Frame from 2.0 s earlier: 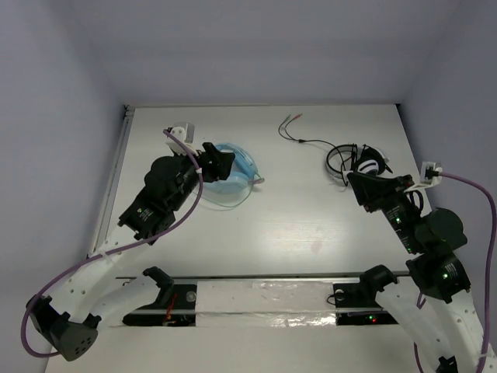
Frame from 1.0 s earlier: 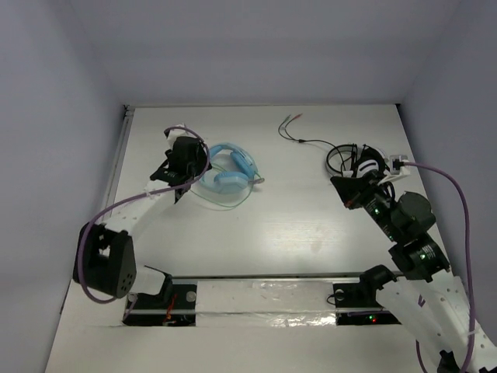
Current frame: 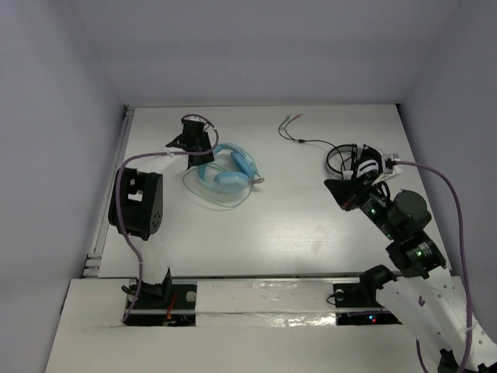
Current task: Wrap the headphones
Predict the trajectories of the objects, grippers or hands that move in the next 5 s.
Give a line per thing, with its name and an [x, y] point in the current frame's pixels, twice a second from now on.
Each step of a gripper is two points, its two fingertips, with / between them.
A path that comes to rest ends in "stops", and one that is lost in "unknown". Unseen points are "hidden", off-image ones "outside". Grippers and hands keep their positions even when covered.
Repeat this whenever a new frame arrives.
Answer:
light blue headphones with green cable: [229, 170] [229, 170] [231, 158] [245, 121] [251, 112] [256, 130] [254, 131] [256, 107] [256, 103] [256, 95] [254, 85]
robot's left gripper: [198, 162]/[210, 159] [199, 168]/[210, 166] [200, 159]/[203, 158] [207, 124]/[211, 124] [206, 99]/[210, 99] [216, 127]/[220, 127] [213, 128]/[217, 128] [211, 100]/[215, 100] [210, 97]/[214, 97] [209, 85]/[213, 85] [209, 78]/[213, 78]
robot's right gripper: [325, 180]/[325, 180] [324, 180]/[324, 180] [321, 180]/[321, 180] [305, 177]/[309, 177] [301, 175]/[306, 173] [293, 181]/[300, 179] [287, 178]/[297, 176] [276, 180]/[288, 177] [266, 184]/[272, 181] [281, 173]/[290, 167] [273, 190]/[284, 181]

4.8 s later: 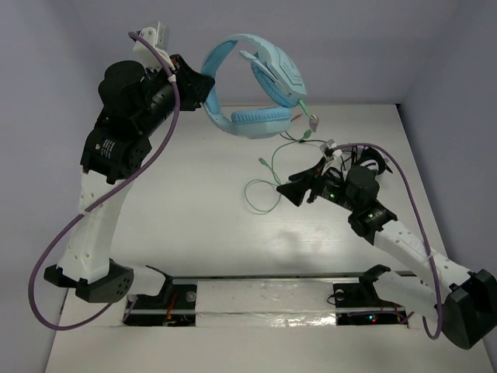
light blue headphones with green cable: [257, 88] [249, 82] [244, 79] [238, 110] [232, 125] [245, 145] [232, 99] [221, 76] [223, 71] [225, 69] [231, 87]
robot's left gripper: [209, 78]/[214, 78] [207, 75]/[211, 75] [197, 72]/[201, 72] [202, 110]/[205, 109] [191, 143]/[194, 140] [209, 154]/[212, 153] [196, 123]/[199, 121] [178, 78]/[182, 76] [181, 63]/[185, 62] [179, 61]/[183, 59] [195, 96]/[199, 94]
robot's right gripper: [277, 188]/[287, 178] [269, 189]/[278, 183] [262, 186]/[270, 181] [265, 186]/[265, 186] [254, 209]/[254, 209] [230, 223]/[232, 222] [246, 219]/[252, 215] [265, 188]/[265, 188] [262, 190]/[273, 183] [269, 190]/[273, 188] [269, 180]/[269, 180]

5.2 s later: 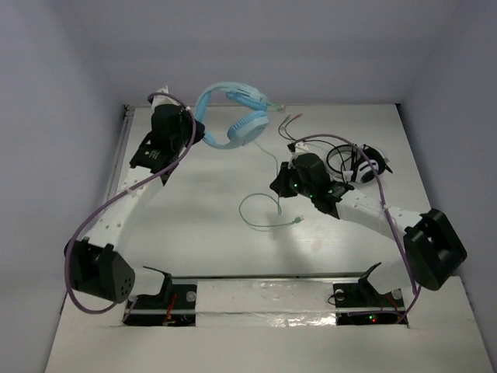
light blue headphones with green cable: [235, 116] [245, 146] [249, 165] [251, 177] [254, 187] [251, 177] [259, 177] [270, 197] [272, 198] [270, 179] [268, 163]
robot's left gripper: [200, 127]/[203, 125] [208, 153]/[211, 151] [220, 168]/[223, 167] [223, 164]/[227, 165] [221, 169]/[225, 170] [220, 161]/[223, 162] [227, 159]/[230, 161] [242, 172]/[246, 174] [245, 171]/[248, 173] [243, 154]/[246, 156] [237, 138]/[240, 140]
robot's right gripper: [269, 186]/[269, 186] [233, 213]/[233, 213] [253, 196]/[253, 196] [283, 180]/[283, 180] [297, 201]/[297, 201] [297, 191]/[297, 191] [302, 193]/[302, 193] [311, 162]/[311, 162] [313, 159]/[313, 159] [294, 170]/[294, 170] [291, 170]/[291, 170]

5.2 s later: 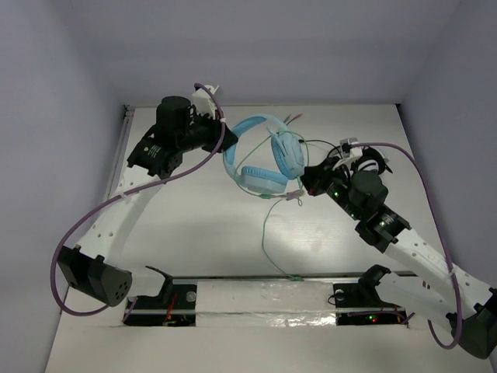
light blue headphones with green cable: [267, 157] [265, 150] [269, 153] [269, 146] [267, 127] [262, 108] [254, 91] [247, 81] [241, 77] [240, 78] [240, 86]
robot's left gripper: [235, 137]/[238, 138] [231, 130]/[234, 130] [242, 140]/[244, 140] [245, 133]/[247, 133] [242, 114]/[244, 114] [238, 103]/[240, 102] [223, 83]/[225, 83] [218, 80]/[220, 79] [209, 75]/[211, 74] [210, 82]/[213, 81] [211, 87]/[213, 86]
robot's right gripper: [295, 168]/[295, 168] [296, 172]/[296, 172] [293, 160]/[296, 159] [280, 168]/[287, 165] [265, 181]/[276, 179] [260, 190]/[270, 187] [263, 202]/[273, 199] [263, 216]/[271, 214] [270, 227]/[273, 227] [268, 217]/[279, 217] [256, 188]/[269, 189]

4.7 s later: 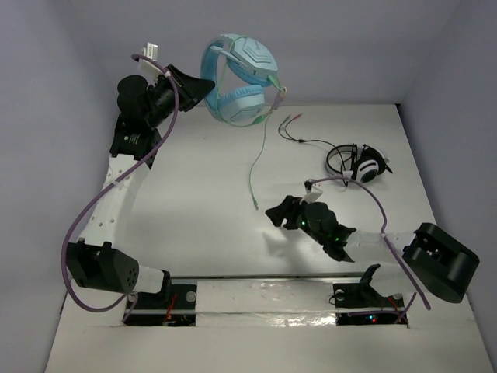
light blue headphones with green cable: [240, 79] [240, 89] [239, 99] [236, 108] [235, 106] [234, 93] [239, 111] [267, 163] [279, 188] [284, 203] [280, 207]
robot's left gripper: [210, 83]/[213, 82] [211, 89]/[213, 88] [210, 102]/[212, 100] [207, 105]/[210, 104] [207, 104]/[210, 103] [201, 100]/[203, 98] [204, 116]/[208, 114] [233, 161]/[237, 161] [251, 176]/[254, 177] [249, 186]/[253, 187] [248, 186]/[251, 187]
robot's right gripper: [266, 210]/[278, 210] [253, 175]/[265, 178] [247, 176]/[256, 179] [245, 173]/[251, 176] [248, 186]/[248, 186] [226, 235]/[226, 235] [211, 278]/[211, 278] [254, 213]/[254, 213] [280, 181]/[280, 181] [303, 156]/[303, 156] [311, 168]/[311, 168]

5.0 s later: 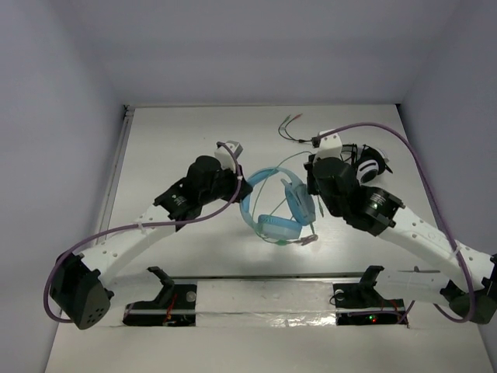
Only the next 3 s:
light blue headphones with green cable: [280, 207] [273, 184] [276, 169] [287, 181] [289, 196] [273, 186] [262, 178]
robot's left gripper: [248, 186]/[251, 187] [245, 164]/[248, 165] [245, 155]/[248, 155] [251, 161]/[254, 161] [255, 191]/[259, 191] [232, 177]/[235, 176] [213, 163]/[238, 155]
robot's right gripper: [311, 168]/[311, 168] [306, 176]/[306, 176] [300, 184]/[305, 184] [320, 187]/[335, 191] [333, 181]/[353, 189] [327, 182]/[350, 191] [336, 184]/[357, 192]

